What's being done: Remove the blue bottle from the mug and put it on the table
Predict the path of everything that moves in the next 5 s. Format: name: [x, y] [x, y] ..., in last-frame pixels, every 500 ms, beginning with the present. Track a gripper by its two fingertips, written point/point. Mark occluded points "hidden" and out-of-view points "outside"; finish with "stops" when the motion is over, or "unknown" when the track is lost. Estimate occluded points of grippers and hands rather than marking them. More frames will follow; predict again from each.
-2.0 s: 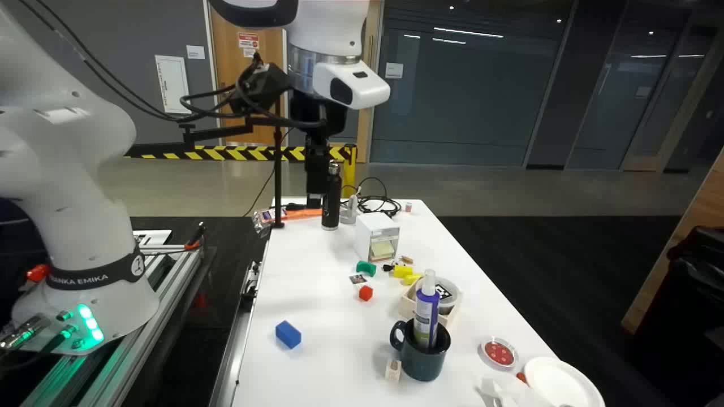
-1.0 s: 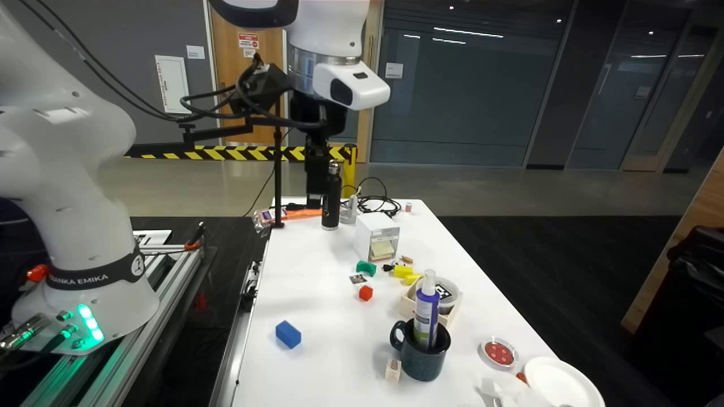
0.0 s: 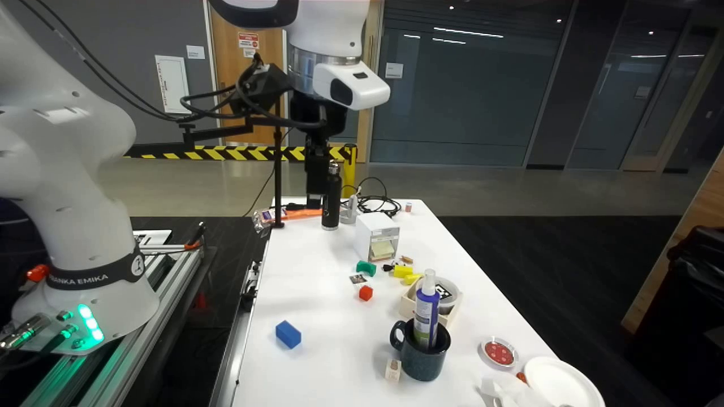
gripper: [313, 208]/[313, 179] [319, 208]/[318, 179] [372, 193]/[358, 169] [403, 208]/[379, 186] [418, 233]/[393, 210] [424, 230]/[400, 208] [430, 254]/[416, 233] [400, 239]/[396, 224] [382, 238]/[381, 224] [401, 255]/[400, 238] [433, 273]/[431, 254]

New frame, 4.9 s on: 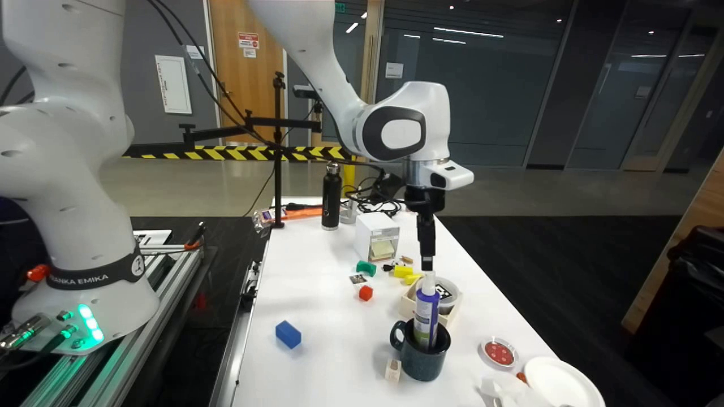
gripper: [428, 269]/[425, 250] [446, 299]/[446, 277] [441, 287]/[439, 266] [449, 270]/[446, 251] [452, 275]/[448, 256] [454, 283]/[448, 267] [449, 281]/[438, 267] [446, 287]/[434, 273] [449, 303]/[437, 289] [438, 307]/[425, 293] [429, 301]/[417, 287]

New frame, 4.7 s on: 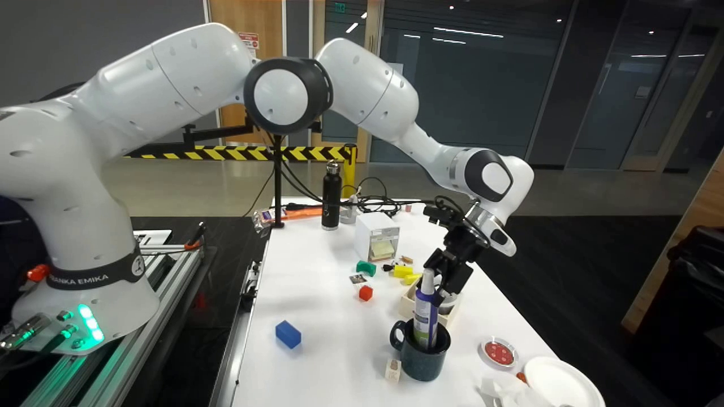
blue spray bottle: [425, 322] [426, 321] [426, 320] [430, 315] [445, 297] [458, 278] [438, 265] [419, 251] [405, 273] [384, 289] [372, 293]
gripper: [434, 305]/[421, 291] [427, 301]/[415, 287] [421, 311]/[411, 298] [418, 312]/[413, 304] [436, 301]/[430, 293] [448, 278]/[443, 270] [428, 258]/[424, 251] [411, 249]/[407, 242] [398, 271]/[395, 263] [377, 291]/[376, 282] [359, 289]/[359, 279]

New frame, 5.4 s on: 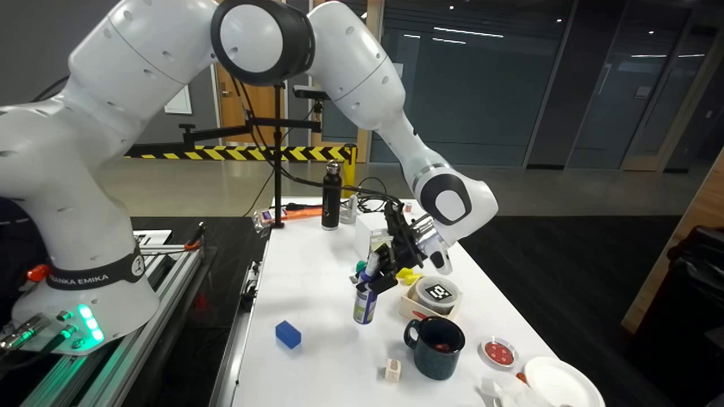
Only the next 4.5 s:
blue spray bottle: [366, 292] [370, 295] [370, 296] [368, 303] [364, 310] stops
gripper: [358, 292]/[358, 281] [360, 297]/[360, 285] [360, 298]/[359, 286] [359, 305]/[358, 293] [355, 312]/[353, 300] [360, 315]/[357, 293] [402, 298]/[396, 276] [441, 292]/[433, 269] [457, 283]/[445, 258] [454, 262]/[439, 236]

